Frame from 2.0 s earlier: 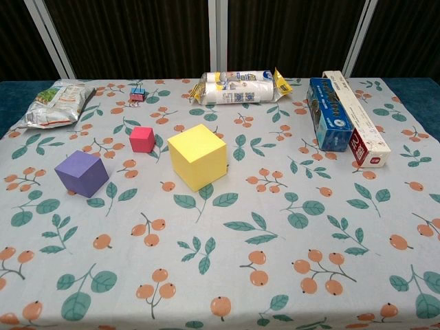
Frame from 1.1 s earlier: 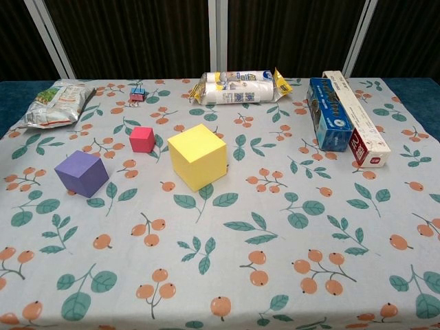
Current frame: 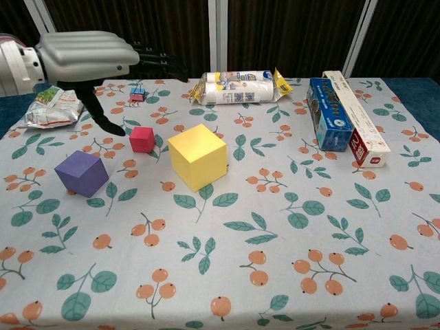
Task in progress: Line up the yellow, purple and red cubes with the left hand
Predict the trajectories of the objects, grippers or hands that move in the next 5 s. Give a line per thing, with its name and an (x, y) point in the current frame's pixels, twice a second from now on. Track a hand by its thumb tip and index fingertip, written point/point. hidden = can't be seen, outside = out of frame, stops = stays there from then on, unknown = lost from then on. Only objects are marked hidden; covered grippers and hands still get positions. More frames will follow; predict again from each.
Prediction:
yellow cube: (197, 157) (197, 157) (197, 157) (195, 155) (189, 145) (175, 141) (167, 155) stops
five-fingered robot hand: (124, 134)/(186, 80) (155, 161)/(223, 122) (168, 162)/(230, 130) (174, 166)/(219, 138) (172, 157)/(208, 120) (163, 154)/(190, 115) (162, 168)/(195, 126) (172, 160)/(210, 106) (174, 155)/(215, 98) (132, 151)/(175, 92) (71, 185)/(113, 138)

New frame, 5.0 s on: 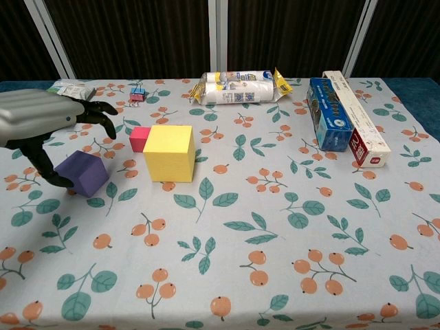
purple cube: (82, 174) (84, 173) (89, 168) (124, 183) (150, 191) (162, 195) (168, 192) (170, 190) (169, 190) (169, 190) (165, 188)
five-fingered robot hand: (71, 185)/(113, 138) (68, 184)/(100, 150) (77, 179)/(99, 147) (109, 194)/(133, 161) (133, 200)/(164, 175) (143, 197)/(181, 188) (149, 190)/(187, 189) (146, 185)/(189, 179) (139, 189)/(188, 173) (159, 198)/(211, 177) (161, 200)/(212, 178)

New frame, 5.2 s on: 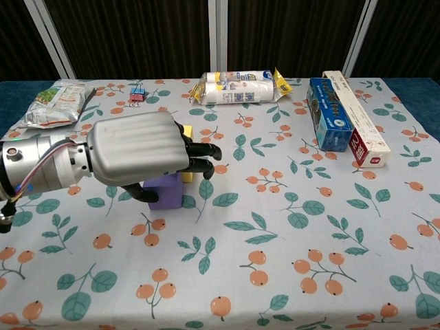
five-fingered robot hand: (157, 199)/(207, 178) (142, 199)/(191, 179) (143, 201)/(193, 179) (135, 197)/(184, 176) (144, 195)/(193, 173) (149, 197)/(198, 174) (156, 200)/(205, 174) (165, 197)/(212, 172) (148, 170)/(193, 139) (106, 114)/(146, 72) (84, 100)/(121, 71)

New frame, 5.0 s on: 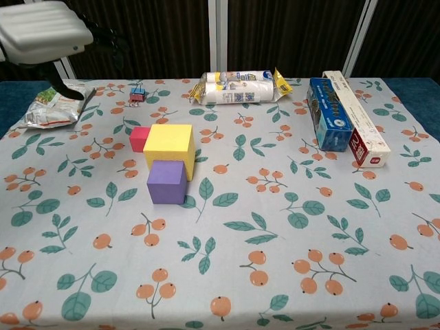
red cube: (142, 140) (142, 140) (142, 140) (142, 140) (133, 143) (115, 135) (106, 133) (106, 142) (129, 171) (151, 196) (166, 210)
five-fingered robot hand: (82, 98)/(119, 68) (106, 137)/(149, 115) (111, 144)/(155, 122) (114, 149)/(157, 126) (114, 150)/(146, 133) (103, 140)/(126, 126) (93, 139)/(117, 123) (90, 149)/(119, 131) (112, 176)/(146, 161) (134, 199)/(168, 187) (151, 211)/(184, 200)

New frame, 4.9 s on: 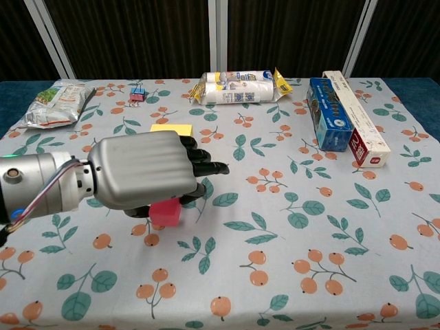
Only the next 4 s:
five-fingered robot hand: (150, 212)/(182, 201) (157, 210)/(196, 195) (157, 193)/(215, 154) (183, 218)/(260, 173) (180, 226)/(259, 185) (170, 220)/(245, 181) (165, 213)/(238, 171) (151, 189)/(219, 125) (122, 157)/(180, 78)

